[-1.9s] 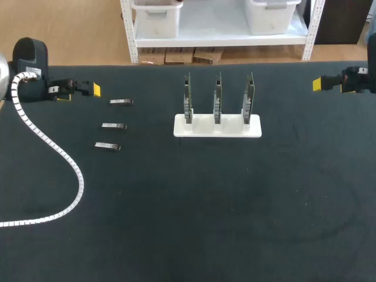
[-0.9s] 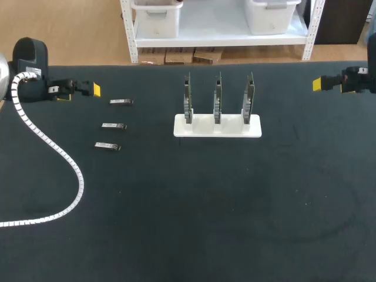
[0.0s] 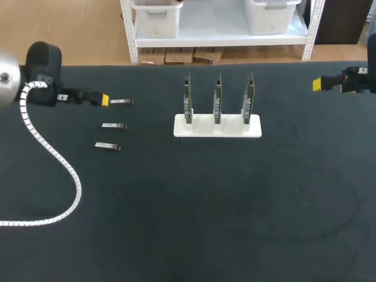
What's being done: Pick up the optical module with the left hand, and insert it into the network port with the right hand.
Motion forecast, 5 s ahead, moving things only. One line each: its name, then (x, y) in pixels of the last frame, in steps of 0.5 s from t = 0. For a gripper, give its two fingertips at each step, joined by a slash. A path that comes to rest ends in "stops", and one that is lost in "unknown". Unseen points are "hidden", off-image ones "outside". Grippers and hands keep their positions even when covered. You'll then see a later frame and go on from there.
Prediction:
robot's left gripper: (78, 99)/(105, 102) (70, 102)/(96, 113) (76, 104)/(99, 122) (84, 110)/(106, 128) (84, 109)/(105, 126) (80, 106)/(97, 128) (71, 113)/(87, 137) (79, 114)/(87, 135) (88, 116)/(87, 140) (92, 116)/(93, 141) (92, 116)/(94, 141)

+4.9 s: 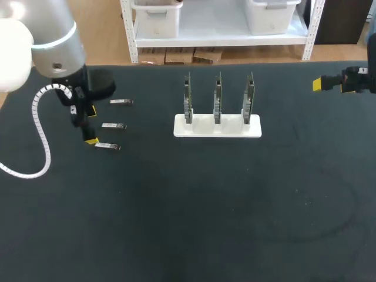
robot's left gripper: (92, 116)/(94, 141) (93, 117)/(93, 142) (95, 120)/(88, 146) (99, 128)/(90, 154) (104, 131)/(96, 157) (103, 130)/(95, 155) (101, 130)/(94, 155) (103, 130)/(96, 154) (102, 130)/(95, 153) (103, 133)/(96, 158) (105, 133)/(98, 158)

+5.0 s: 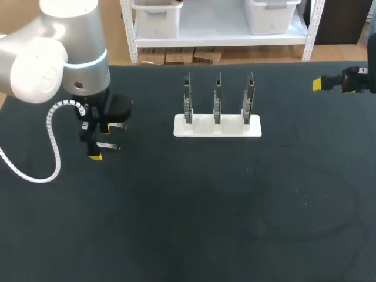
silver optical module: (107, 146) (107, 146) (107, 146) (107, 146) (112, 141) (117, 137) (122, 120) (127, 101) (132, 84) (135, 78) (137, 72)
robot's left gripper: (105, 133)/(98, 158) (106, 133)/(98, 157) (105, 134)/(98, 158) (104, 136)/(98, 156) (100, 145)/(99, 150) (107, 139)/(106, 143) (115, 127)/(114, 130) (126, 104)/(126, 108) (121, 87)/(121, 91) (121, 89)/(120, 93) (125, 83)/(124, 88)

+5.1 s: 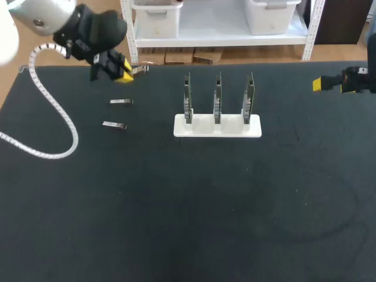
silver optical module: (138, 71) (150, 56) (164, 52) (178, 60) (186, 62) (189, 60) (191, 56) (191, 48) (196, 55) (201, 60) (199, 61)
robot's left gripper: (130, 74)/(129, 79) (144, 53)/(143, 57) (162, 62)/(162, 67) (174, 65)/(174, 70) (183, 68)/(183, 72) (184, 65)/(184, 70) (185, 64)/(185, 69) (190, 50)/(190, 55) (191, 66)/(192, 70) (204, 70)/(205, 74) (199, 71)/(199, 75)

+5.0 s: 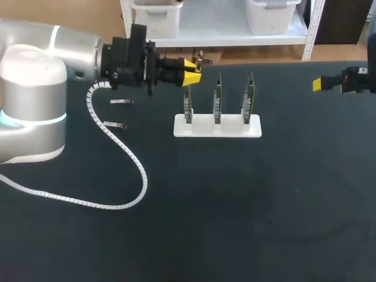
silver optical module: (199, 61) (195, 61) (197, 61) (195, 60) (193, 59) (192, 58) stops
robot's left gripper: (199, 71)/(199, 75) (196, 71)/(196, 75) (197, 72)/(197, 76) (194, 70)/(194, 74) (193, 69)/(193, 73) (193, 69)/(193, 72) (191, 66)/(191, 70) stops
robot's right gripper: (316, 87)/(342, 89) (316, 87)/(342, 89) (316, 87)/(342, 89) (316, 87)/(342, 89) (316, 87)/(342, 89) (316, 87)/(342, 89) (316, 87)/(342, 89) (316, 87)/(342, 89) (305, 79)/(330, 73) (293, 71)/(311, 51) (265, 64)/(276, 44)

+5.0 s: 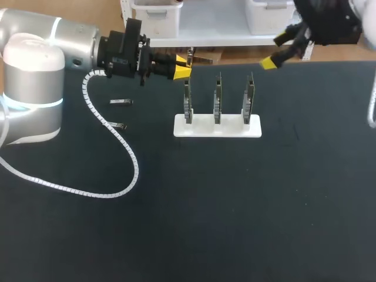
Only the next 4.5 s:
robot's right gripper: (265, 64)/(276, 44) (248, 61)/(256, 44) (249, 60)/(255, 43) (228, 49)/(227, 26) (208, 61)/(206, 35) (195, 60)/(193, 34) (184, 60)/(184, 35) (196, 61)/(199, 36) (196, 69)/(198, 40) (186, 63)/(187, 37)

